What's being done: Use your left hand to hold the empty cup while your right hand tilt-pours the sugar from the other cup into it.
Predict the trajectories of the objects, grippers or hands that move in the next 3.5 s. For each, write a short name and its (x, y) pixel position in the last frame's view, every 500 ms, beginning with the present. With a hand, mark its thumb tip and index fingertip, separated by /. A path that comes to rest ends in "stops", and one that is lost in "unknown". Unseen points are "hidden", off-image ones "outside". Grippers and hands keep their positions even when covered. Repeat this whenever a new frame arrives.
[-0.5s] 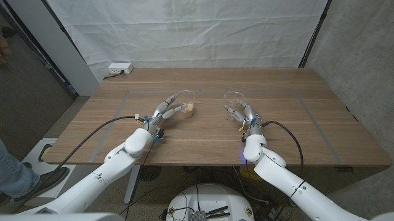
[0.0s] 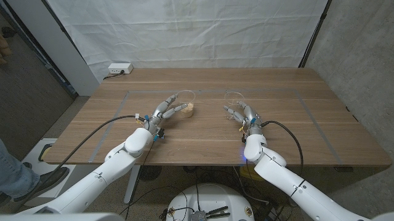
left robot hand: (187, 105)/(178, 94) (186, 105)/(176, 94) (185, 104)/(175, 93) (183, 103)/(173, 93) (179, 102)/(170, 93) (175, 100)/(167, 93) (169, 96)/(163, 91) (163, 91)/(159, 89)
right robot hand: (223, 106)/(237, 101) (224, 106)/(238, 101) (224, 106)/(240, 101) (226, 105)/(241, 101) (233, 99)/(244, 98) (239, 94)/(246, 95) (246, 88)/(248, 90) (252, 82)/(250, 85)

